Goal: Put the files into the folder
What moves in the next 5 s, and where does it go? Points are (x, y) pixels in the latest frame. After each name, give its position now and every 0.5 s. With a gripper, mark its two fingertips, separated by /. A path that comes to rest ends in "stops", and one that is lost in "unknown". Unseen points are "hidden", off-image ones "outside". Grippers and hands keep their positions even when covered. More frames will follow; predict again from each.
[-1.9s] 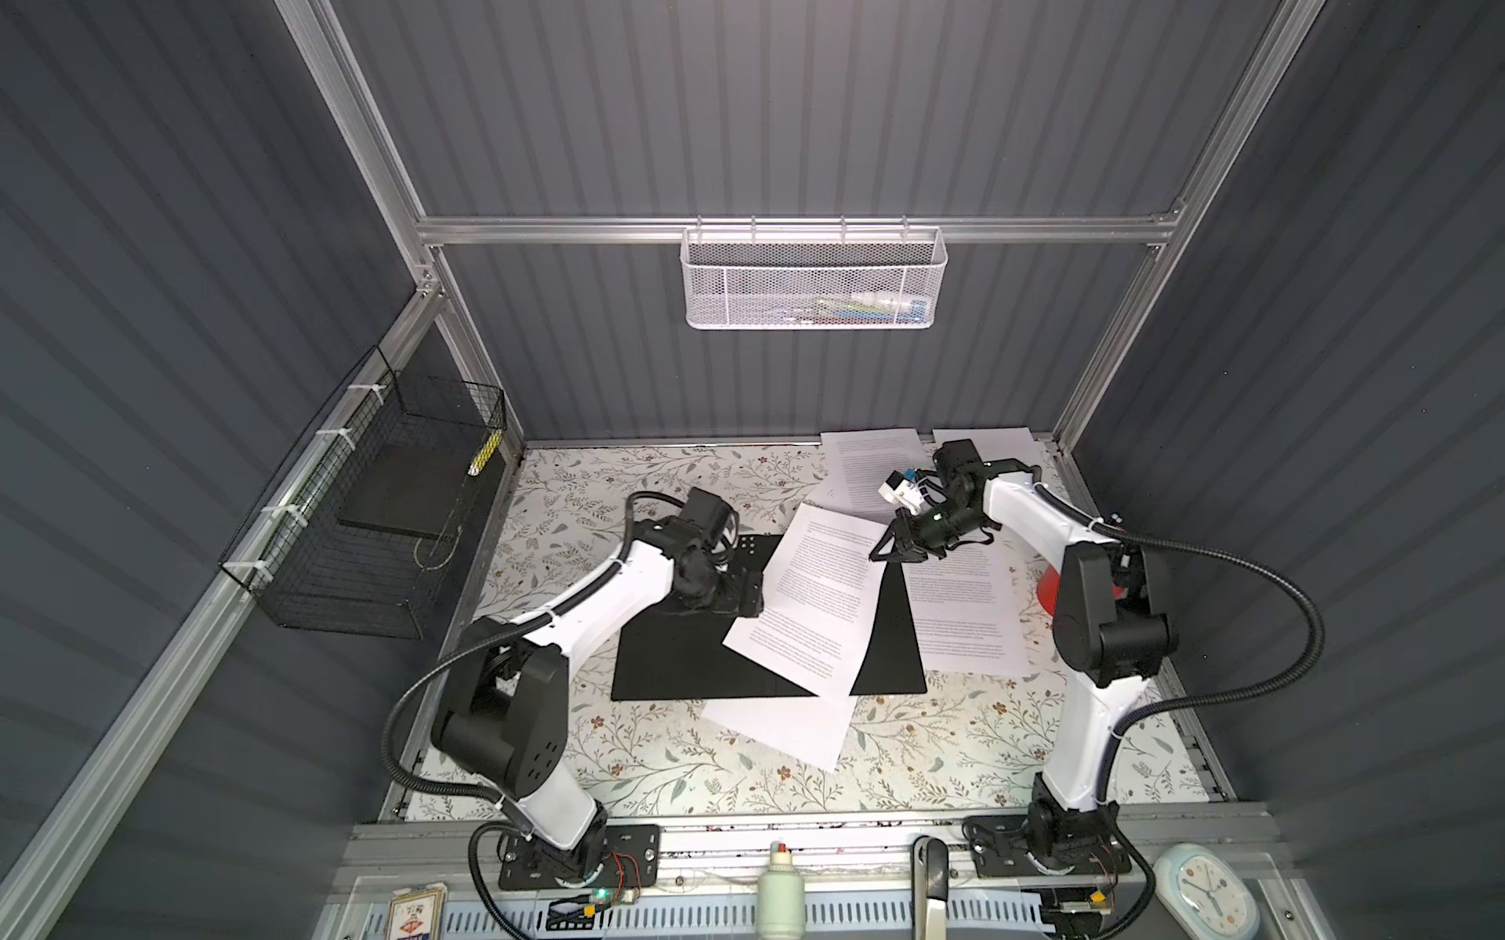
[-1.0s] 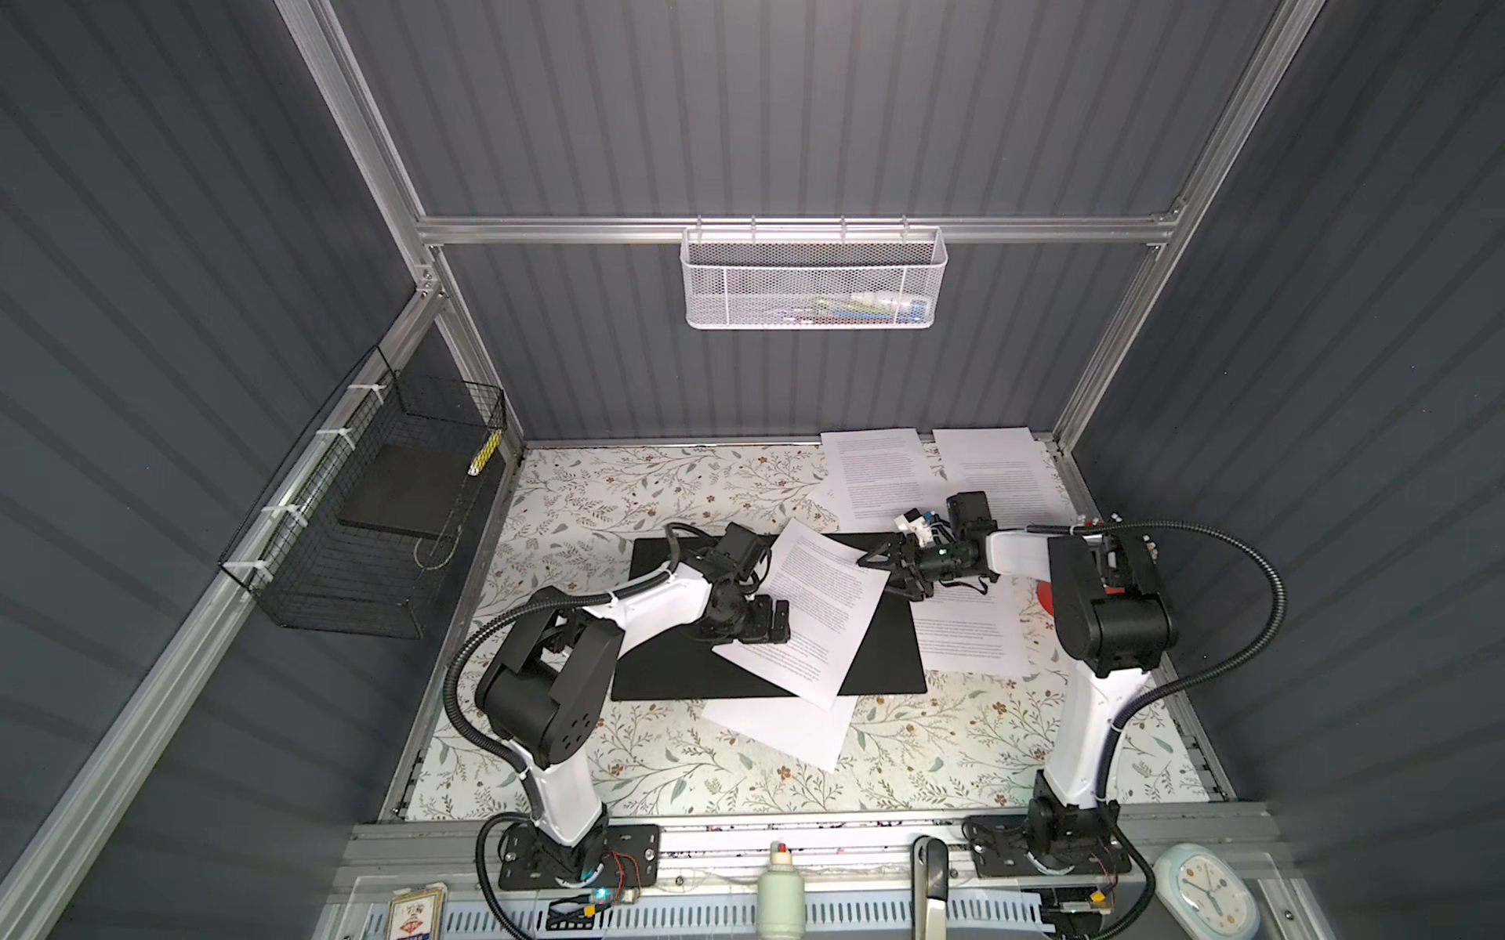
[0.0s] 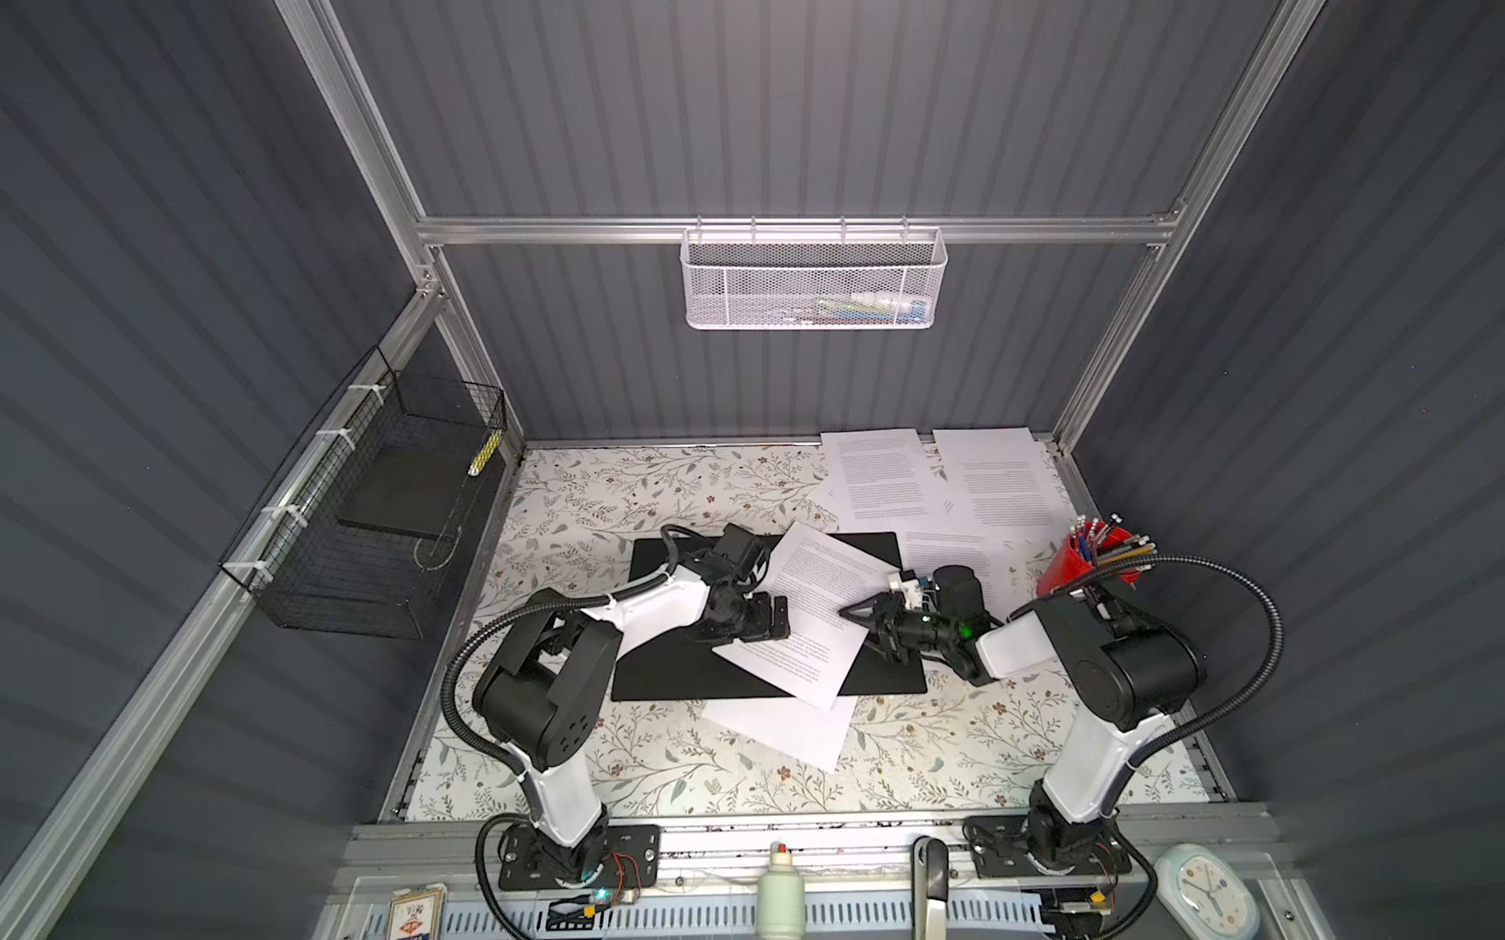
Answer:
printed paper sheet: (809, 611) (808, 610) (816, 580) (857, 587) (868, 600) (849, 595) stops
robot's left gripper: (736, 640)/(789, 633) (736, 639)/(789, 633) (737, 566)/(793, 566) (698, 551)/(759, 561) (692, 569)/(752, 582) stops
robot's right gripper: (841, 613)/(848, 633) (850, 615)/(851, 621) (844, 544)/(845, 545) (906, 558)/(907, 559) (918, 595)/(920, 595) (884, 580)/(885, 580) (874, 587)/(875, 587) (881, 598)/(882, 598) stops

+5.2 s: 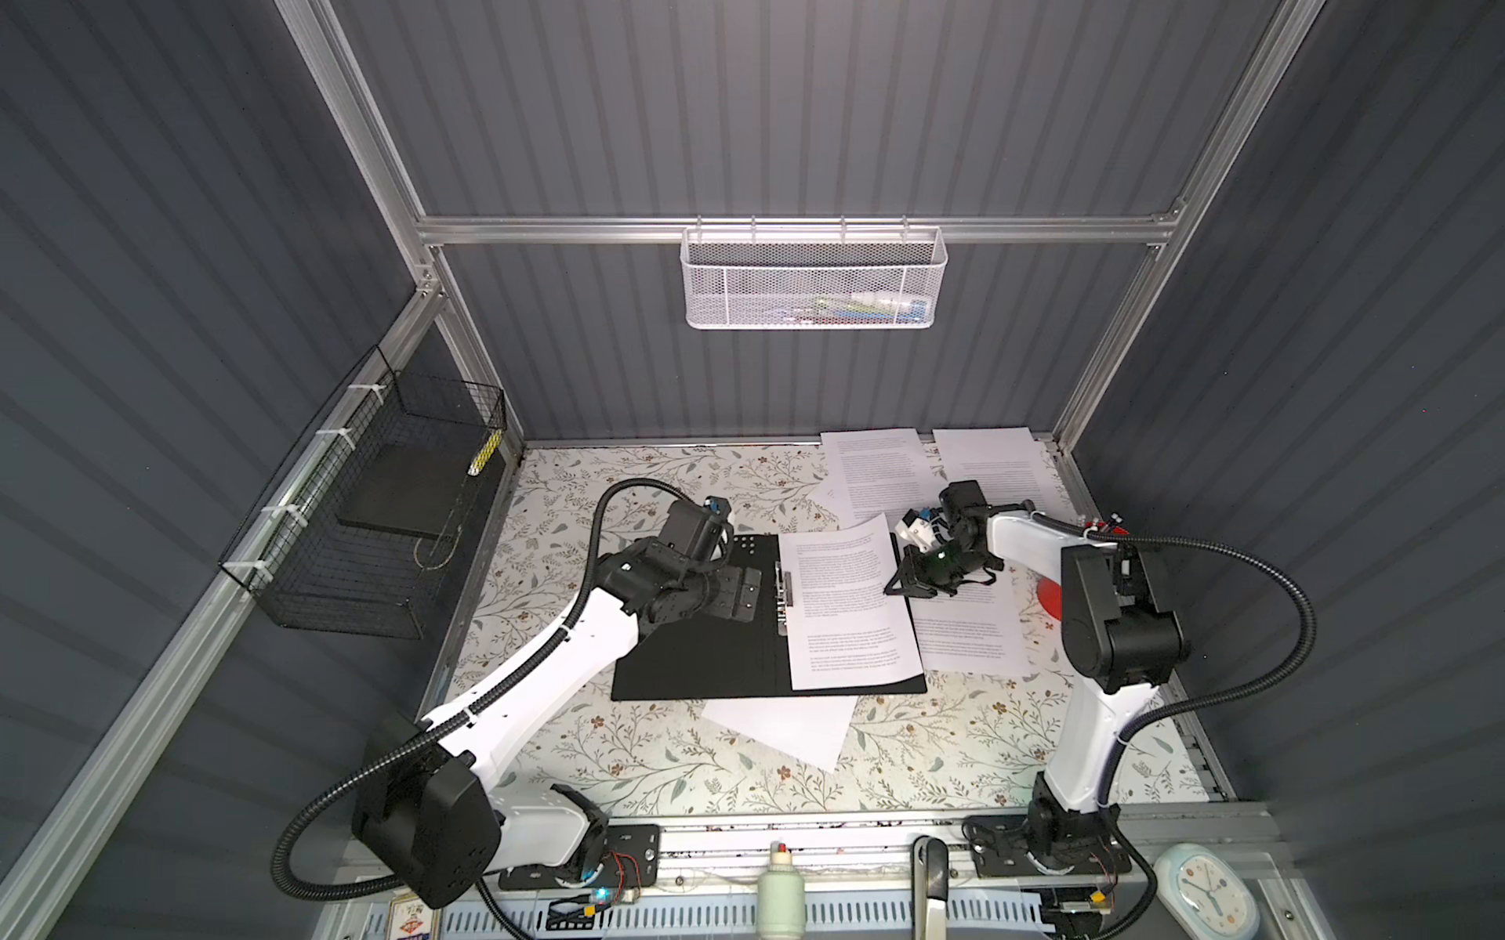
printed paper sheet: (849, 606) (849, 606) (849, 607) (849, 608) (843, 604) (828, 592) (814, 580) stops
printed paper sheet: (797, 667) (797, 667) (797, 667) (797, 667) (793, 663) (782, 651) (771, 639) (771, 639) (771, 639) (769, 634) (769, 619)
black folder: (769, 616) (769, 616) (769, 616) (769, 616) (764, 613) (751, 605) (738, 597) stops
printed paper sheet: (964, 604) (964, 604) (964, 604) (964, 604) (964, 599) (963, 586) (962, 573) stops
robot's left gripper: (698, 577)/(757, 590) (698, 577)/(757, 591) (698, 578)/(757, 591) (701, 602)/(759, 609) (697, 662)/(754, 663) (705, 656)/(760, 653) (714, 621)/(766, 615) (733, 674)/(786, 675) (740, 692)/(791, 689) stops
robot's right gripper: (887, 592)/(888, 593) (880, 595)/(886, 597) (873, 588)/(902, 598) (883, 609)/(929, 625) (875, 664)/(924, 685) (856, 630)/(901, 653) (858, 576)/(899, 600) (833, 658)/(877, 670) (798, 687)/(837, 702) (785, 674)/(820, 703) (774, 649)/(801, 683)

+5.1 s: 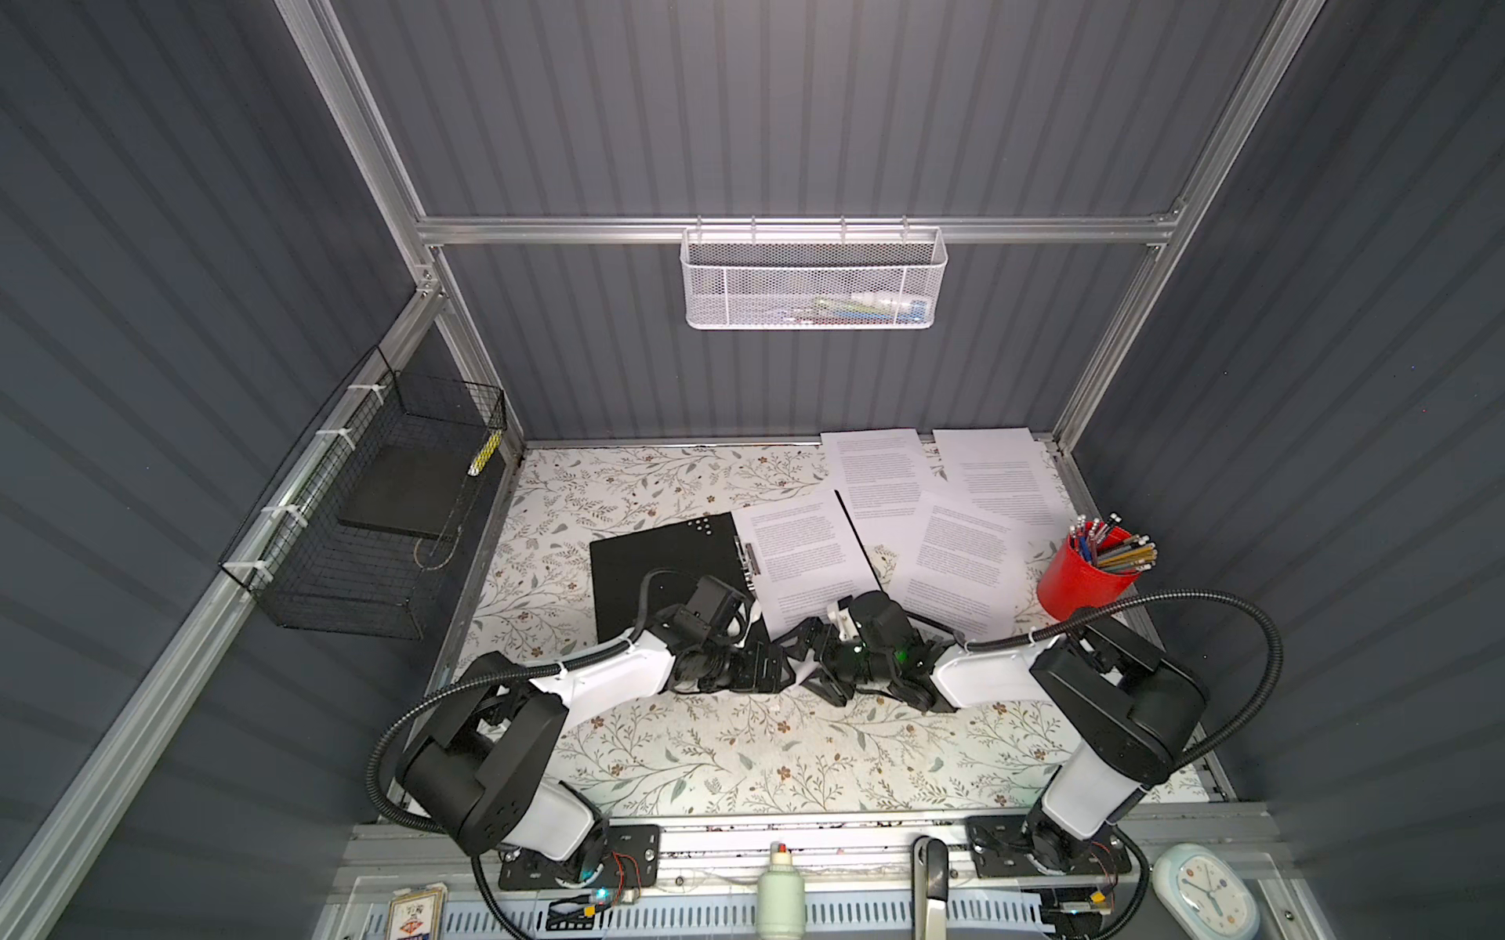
printed paper sheet: (769, 616) (769, 616) (770, 617) (771, 619) (778, 624) (812, 618) (849, 529) (884, 494) (915, 519) (927, 573) (925, 579)
robot's left gripper: (745, 682)/(794, 682) (746, 682)/(795, 682) (746, 682)/(795, 682) (744, 680)/(794, 675) (715, 631)/(765, 615) (700, 623)/(750, 606) (693, 623)/(743, 605) (691, 623)/(741, 605) (690, 622)/(740, 604) (681, 623)/(731, 602) (654, 651)/(704, 625)
robot's right gripper: (772, 647)/(800, 680) (790, 637)/(813, 666) (802, 654)/(816, 674) (819, 678)/(819, 680) (827, 652)/(828, 653) (842, 585)/(843, 586) (882, 506)/(883, 507) (919, 498)/(920, 498) (868, 551)/(870, 549) (867, 545)/(916, 542) (914, 519)/(959, 539)

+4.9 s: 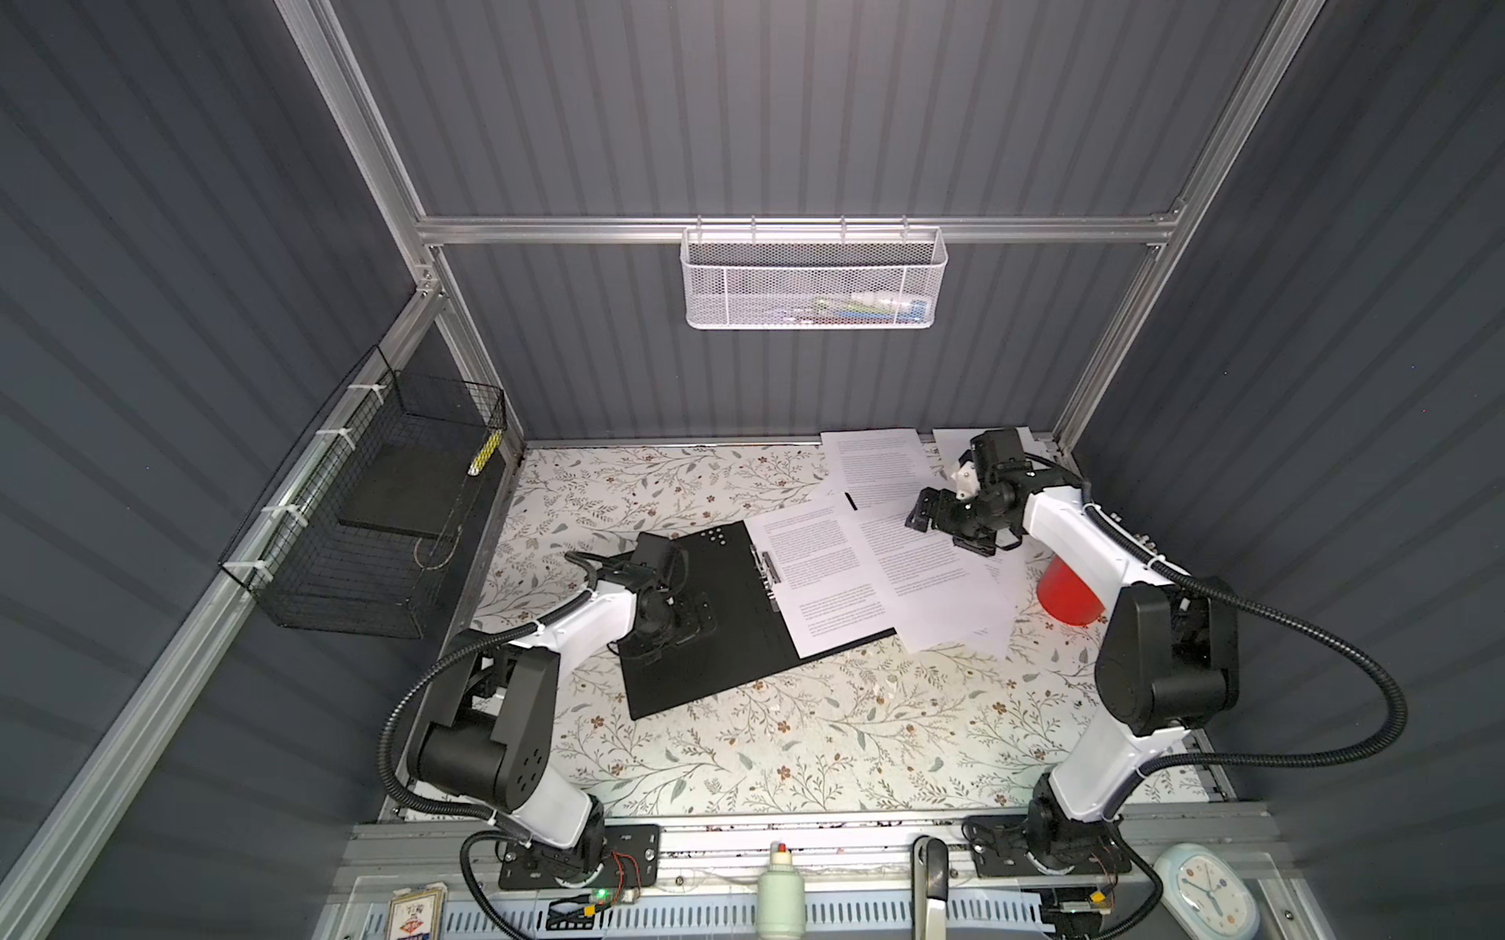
printed paper sheet: (828, 576) (793, 597) stops
printed paper sheet: (929, 571) (908, 609) (908, 612) (903, 614) (879, 611) (847, 602) stops
black folder: (760, 602) (715, 604) stops
printed paper sheet: (962, 566) (959, 573) (957, 576) (951, 579) (932, 584) (910, 589) stops
robot's left gripper: (660, 653)/(711, 629) (605, 633)/(649, 597) (655, 595)/(708, 575) (680, 644)/(731, 629) (694, 642)/(745, 628) (714, 639)/(764, 627) stops
robot's right gripper: (908, 523)/(954, 541) (933, 515)/(975, 543) (926, 547)/(961, 579) (923, 569)/(957, 601) (901, 574)/(930, 607) (866, 571)/(891, 603) (895, 558)/(928, 585) (871, 538)/(910, 554) (852, 514)/(888, 527) (843, 529)/(876, 546) (856, 526)/(888, 544)

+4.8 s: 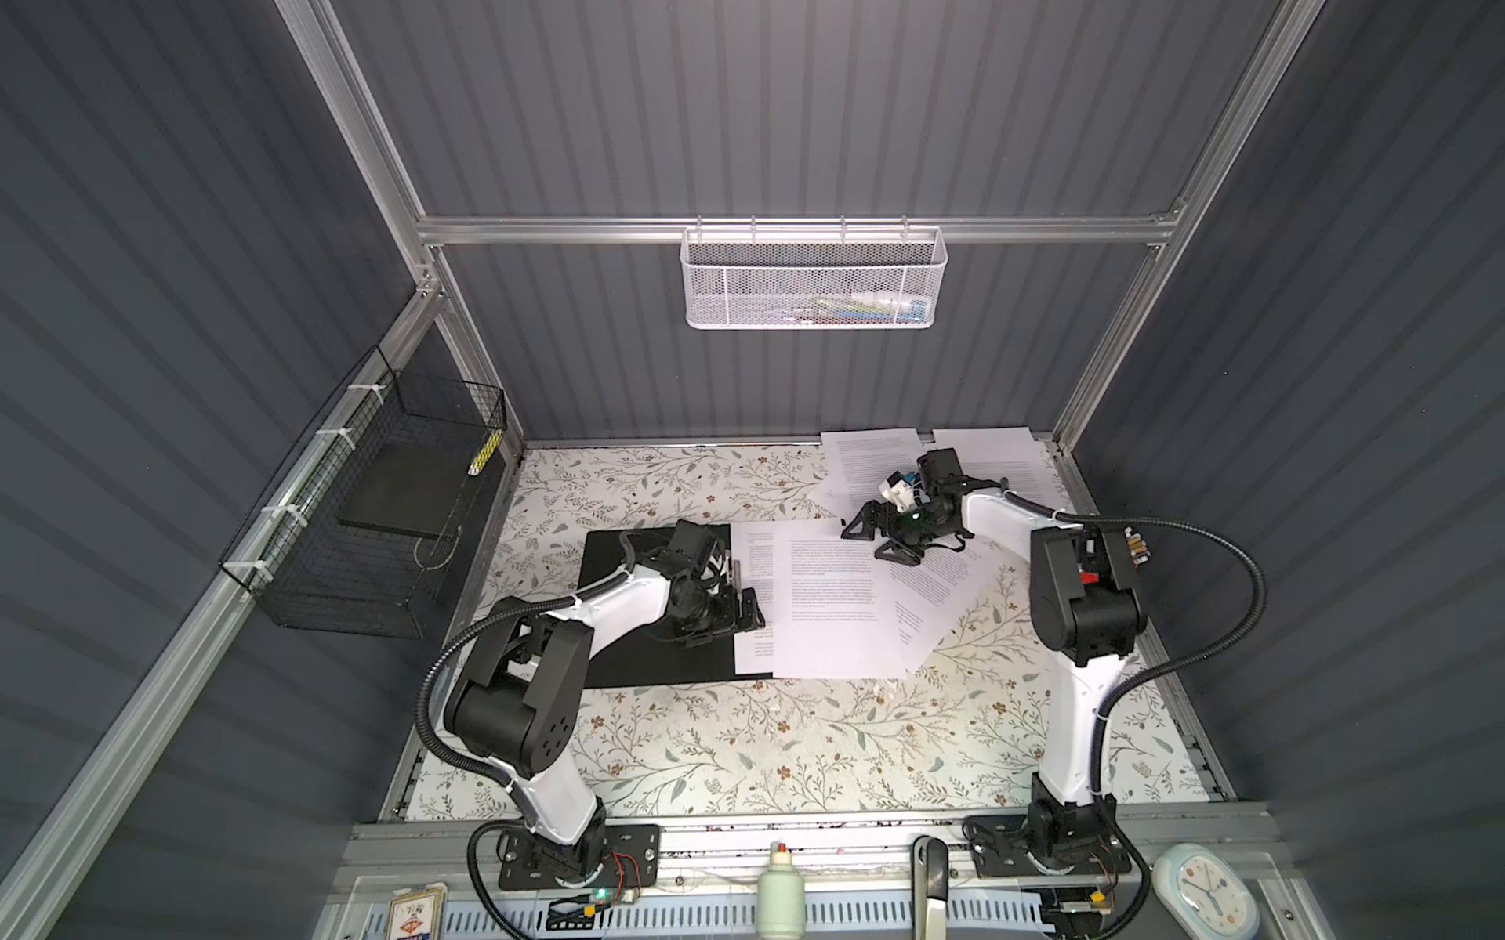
robot's left gripper: (715, 638)/(764, 626) (768, 591)/(789, 590) (804, 614)/(812, 613) (801, 619)/(809, 618) (801, 620)/(807, 619) (801, 620)/(807, 620) (807, 619)/(813, 618) (809, 619)/(814, 619) (809, 620)/(815, 619) (810, 618)/(816, 617) (783, 576)/(813, 571)
robot's right gripper: (843, 535)/(874, 554) (875, 548)/(906, 569) (876, 580)/(906, 603) (870, 581)/(901, 603) (856, 577)/(887, 599) (855, 542)/(892, 560) (847, 552)/(884, 568) (849, 558)/(879, 584) (856, 564)/(877, 595) (872, 573)/(875, 577) (863, 566)/(864, 567)

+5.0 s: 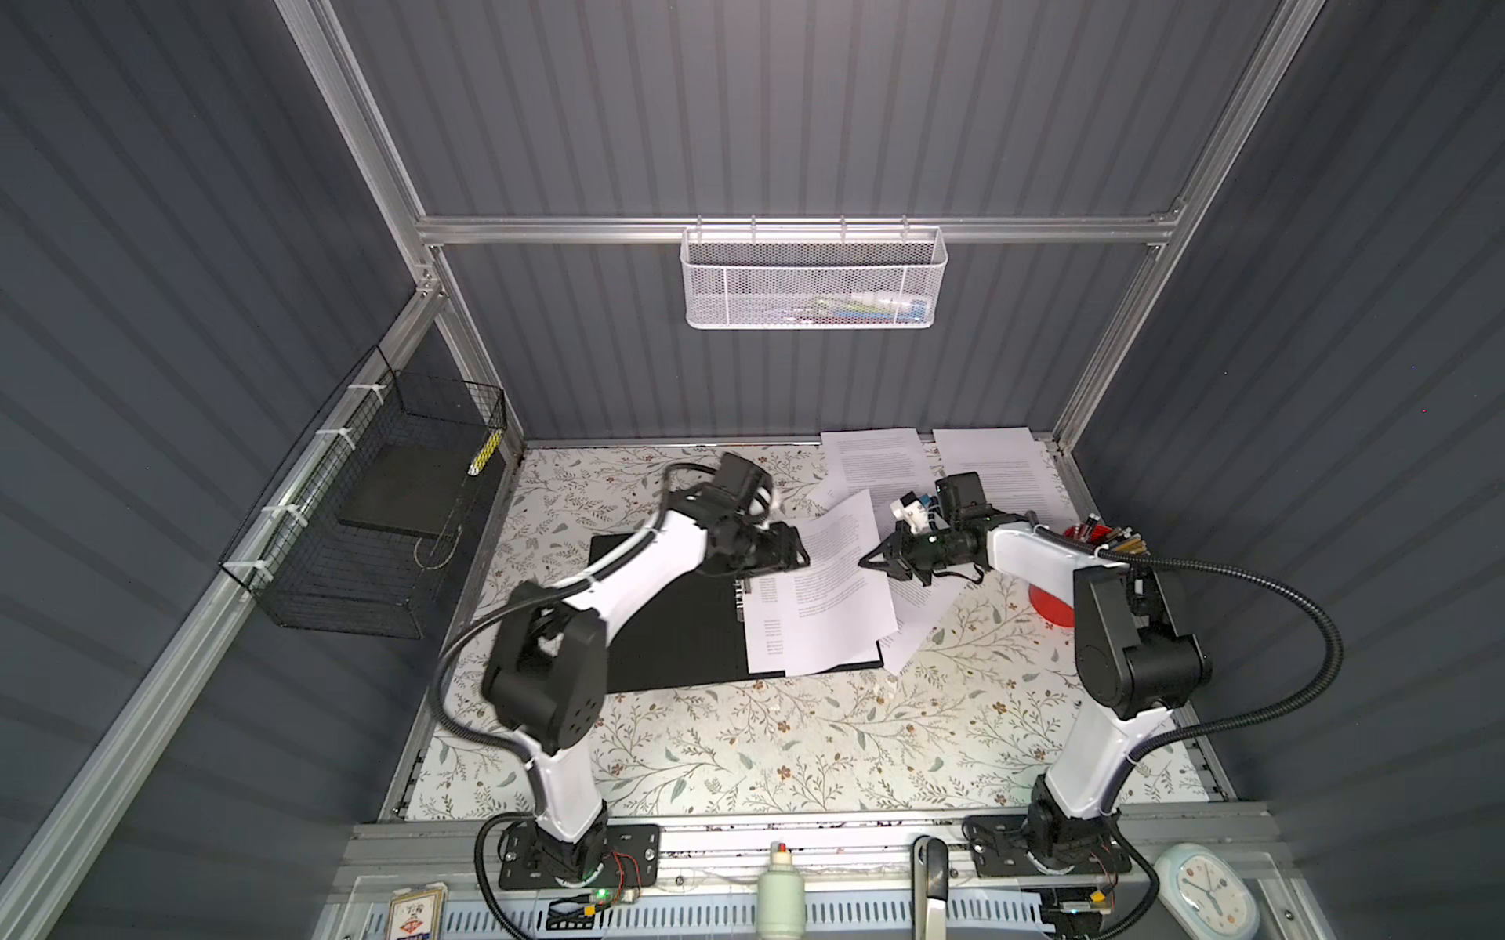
robot's left gripper: (772, 568)/(805, 562) (679, 605)/(723, 589) (675, 604)/(722, 588) (675, 605)/(726, 588) (676, 605)/(727, 588) (676, 605)/(727, 588) (682, 598)/(732, 581) (802, 547)/(856, 549) (875, 588)/(924, 585) (881, 596)/(929, 591) (882, 599)/(930, 593)
robot's right gripper: (861, 564)/(861, 565) (836, 554)/(837, 555) (838, 573)/(839, 574) (836, 569)/(837, 570) (831, 571)/(832, 572) (826, 570)/(838, 581) (823, 566)/(854, 588) (888, 530)/(932, 555) (931, 542)/(975, 572) (943, 542)/(986, 573) (930, 535)/(969, 567)

